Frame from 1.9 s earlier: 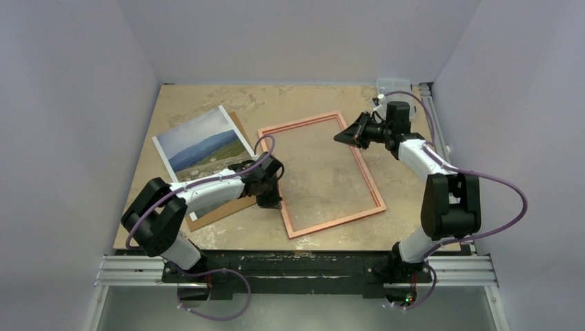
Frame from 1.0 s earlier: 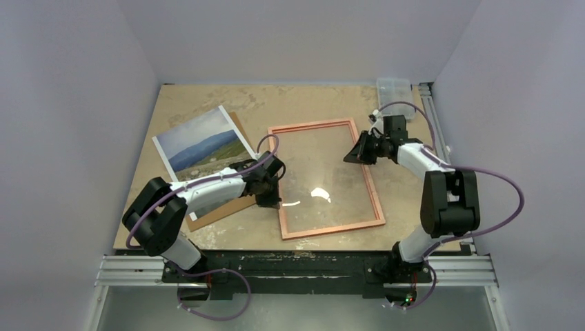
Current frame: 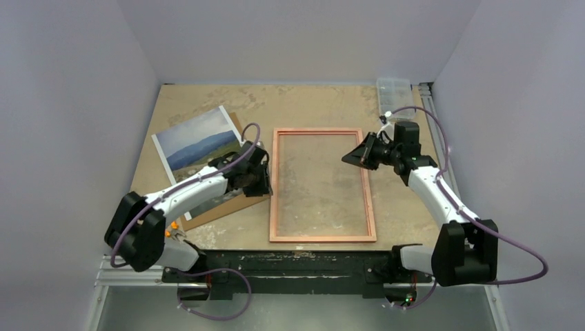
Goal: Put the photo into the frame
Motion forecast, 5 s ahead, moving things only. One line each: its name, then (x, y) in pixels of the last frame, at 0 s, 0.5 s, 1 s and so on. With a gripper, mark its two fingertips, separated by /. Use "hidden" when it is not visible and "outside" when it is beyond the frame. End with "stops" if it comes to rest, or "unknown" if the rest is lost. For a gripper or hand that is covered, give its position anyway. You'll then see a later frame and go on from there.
robot's right gripper: (343, 158)/(343, 158) (341, 154)/(341, 154) (339, 150)/(339, 150) (336, 149)/(336, 149) (338, 147)/(338, 147) (338, 151)/(338, 151) (338, 154)/(338, 154) (339, 158)/(339, 158) (337, 157)/(337, 157) (335, 157)/(335, 157) (334, 153)/(334, 153)

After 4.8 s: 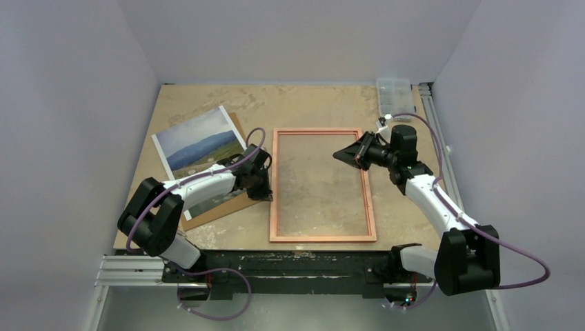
robot's right gripper: (334, 154)/(334, 154) (334, 151)/(334, 151) (335, 156)/(335, 156) (336, 158)/(336, 158) (332, 155)/(332, 155) (331, 155)/(331, 155) (336, 159)/(336, 159) (334, 167)/(339, 170) (332, 169)/(345, 176) (335, 170)/(353, 176) (340, 173)/(361, 176)

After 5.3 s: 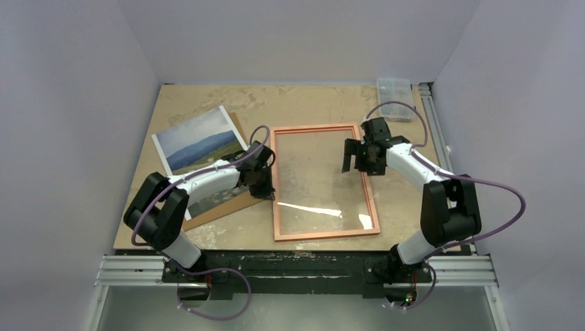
landscape photo: (207, 161) (207, 161) (207, 161) (207, 161) (207, 161) (207, 161) (208, 161) (232, 157) (301, 146) (338, 151) (328, 165)
robot's left gripper: (273, 198)/(273, 198) (277, 194)/(282, 194) (246, 183)/(254, 182) (224, 194)/(224, 194) (225, 199)/(225, 199) (225, 199)/(225, 199) (226, 199)/(226, 199) (228, 186)/(242, 178) (238, 181)/(252, 173) (246, 180)/(260, 172) (251, 176)/(264, 166)
robot's right gripper: (344, 170)/(366, 173) (342, 166)/(364, 170) (289, 158)/(308, 157) (258, 166)/(274, 165) (252, 174)/(267, 174) (254, 180)/(261, 181) (253, 178)/(254, 178) (270, 156)/(270, 156) (330, 94)/(330, 94) (343, 109)/(343, 109) (287, 185)/(287, 185)

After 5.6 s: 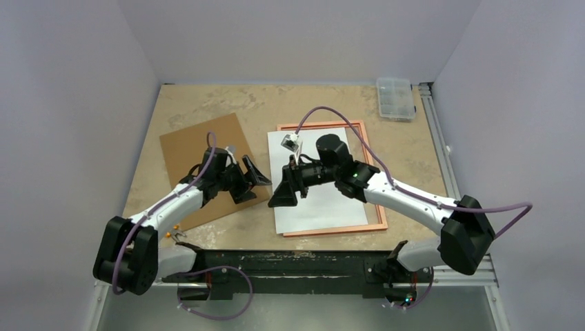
landscape photo: (316, 180) (317, 179) (322, 177) (327, 175) stops
robot's left gripper: (257, 195)/(270, 183) (272, 192)/(281, 185) (280, 184)/(281, 184) (292, 177)/(293, 176) (276, 181)/(291, 175) (234, 178)/(254, 173) (210, 202)/(229, 192) (177, 194)/(196, 173) (165, 187)/(182, 167) (179, 179)/(194, 161) (194, 175)/(210, 158)
robot's right gripper: (269, 203)/(274, 194) (301, 166)/(310, 166) (305, 163)/(314, 162) (306, 164)/(314, 163) (306, 166)/(316, 166) (305, 168)/(318, 168) (267, 168)/(282, 166) (251, 167)/(270, 163) (250, 168)/(269, 165) (242, 168)/(258, 168) (237, 171)/(251, 174)

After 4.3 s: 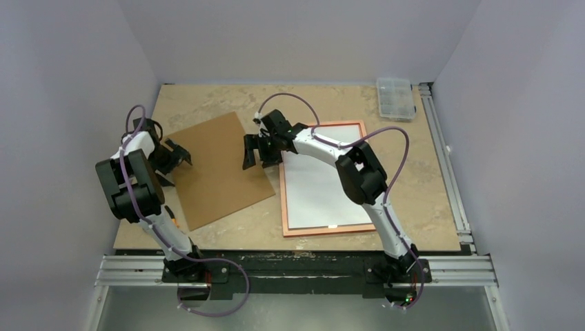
robot's left gripper: (175, 184)/(190, 165) (193, 174)/(209, 157) (188, 174)/(206, 158) (159, 173)/(180, 157) (162, 181)/(184, 168) (172, 176)/(194, 165) (190, 171)/(213, 162) (193, 166)/(217, 156) (169, 160)/(195, 144) (175, 173)/(200, 157) (190, 192)/(212, 176)
robot's right gripper: (244, 168)/(261, 167) (238, 170)/(252, 172) (239, 161)/(253, 164) (245, 165)/(262, 166) (243, 167)/(260, 167) (236, 172)/(253, 173) (243, 170)/(259, 171) (240, 179)/(256, 173) (229, 197)/(230, 196) (246, 184)/(246, 184) (266, 185)/(269, 183)

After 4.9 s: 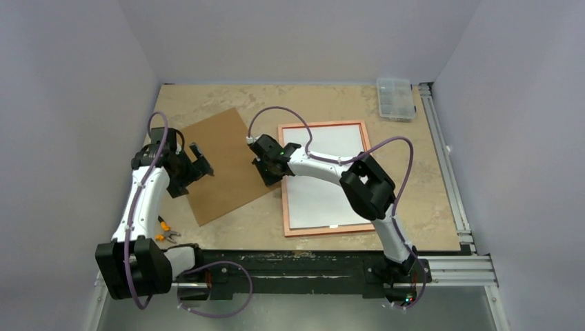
brown backing board: (221, 164) (221, 164) (218, 166) (214, 167) (206, 168) (204, 168) (202, 169) stops
robot's left gripper: (189, 191)/(212, 174) (177, 197)/(195, 177) (175, 192)/(191, 174) (180, 179)/(198, 163) (188, 179)/(209, 168) (197, 185)/(215, 183) (193, 188)/(211, 189) (192, 188)/(210, 190) (200, 174)/(224, 178) (171, 146)/(198, 132) (181, 143)/(201, 125)
robot's right gripper: (267, 183)/(268, 183) (259, 167)/(274, 162) (258, 158)/(273, 155) (242, 171)/(256, 169) (245, 171)/(258, 172) (249, 173)/(262, 173) (235, 178)/(247, 182) (235, 175)/(243, 182) (239, 156)/(244, 162) (232, 193)/(244, 185) (224, 222)/(233, 203)

